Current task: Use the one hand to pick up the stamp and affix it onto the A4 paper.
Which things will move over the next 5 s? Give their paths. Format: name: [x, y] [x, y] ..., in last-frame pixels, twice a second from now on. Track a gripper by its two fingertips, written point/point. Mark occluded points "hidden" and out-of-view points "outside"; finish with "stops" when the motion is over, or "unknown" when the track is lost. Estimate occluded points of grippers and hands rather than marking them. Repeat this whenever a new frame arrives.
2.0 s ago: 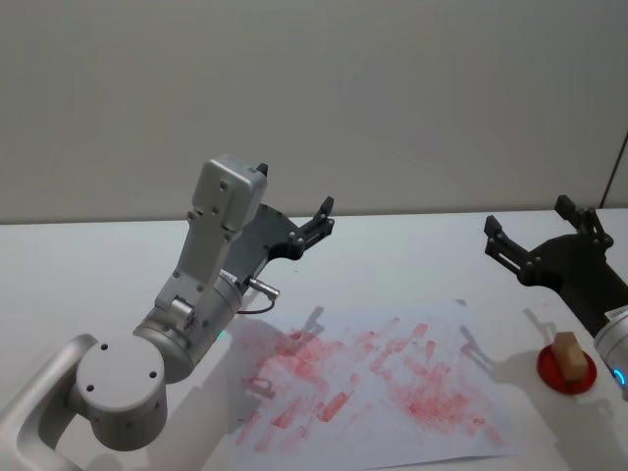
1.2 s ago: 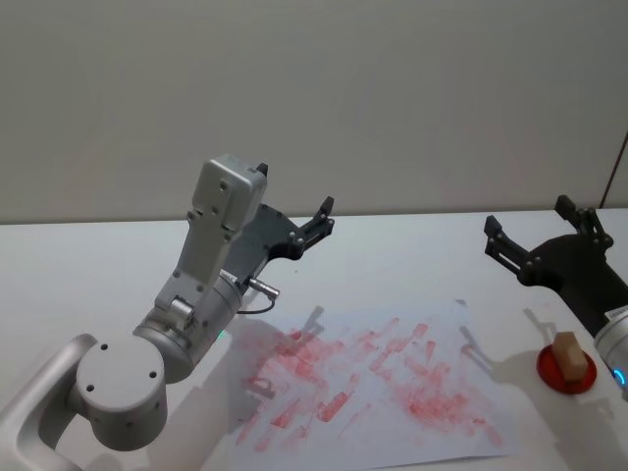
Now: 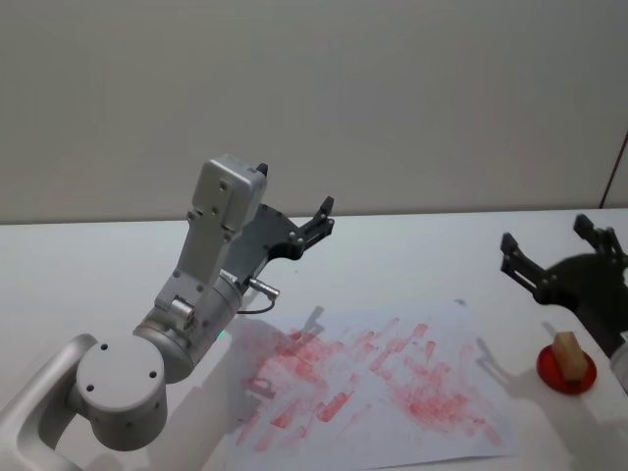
tan rectangular stamp: [569, 357] [569, 357] [569, 357] [569, 357] [569, 357] [572, 356] [566, 346] [535, 333] [488, 320] [449, 311] [448, 323]
robot's right gripper: [506, 242]/[574, 223] [551, 300]/[624, 288] [554, 335]/[625, 324] [547, 360]/[615, 348] [550, 367]/[606, 357] [565, 366]/[590, 362] [569, 364]/[584, 361] [541, 330]/[555, 325] [482, 309]/[495, 301] [449, 327]/[461, 320] [452, 347]/[463, 340]

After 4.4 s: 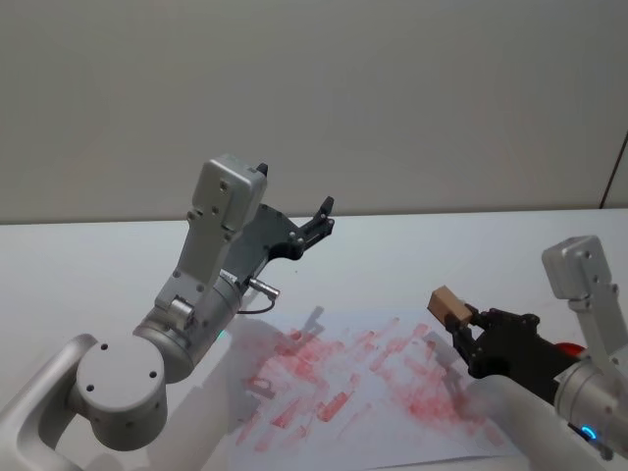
tan rectangular stamp: [449, 309] [449, 321] [448, 332] [454, 321] [471, 273] [496, 243] [550, 286] [579, 344] [578, 342] [577, 339] [570, 331]
robot's right gripper: [451, 322]/[462, 315] [451, 344]/[463, 337] [452, 355]/[463, 349] [447, 353]/[458, 347] [445, 298]/[457, 291] [497, 251]/[510, 245] [548, 297]/[562, 292] [582, 367]/[596, 363] [592, 378]/[606, 374] [577, 354]/[591, 349] [569, 343]/[582, 338]

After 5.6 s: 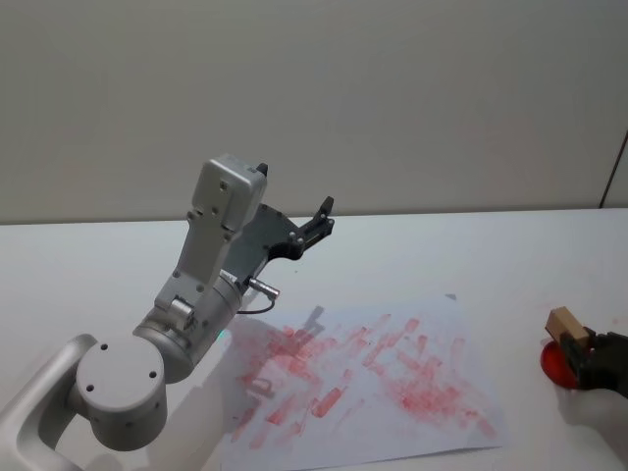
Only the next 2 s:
tan rectangular stamp: [566, 330] [566, 334] [566, 340] [566, 346] [566, 350]
robot's right gripper: [566, 342]/[579, 338] [566, 345]/[579, 341] [564, 351]/[578, 347] [553, 356]/[585, 346] [540, 361]/[599, 343]

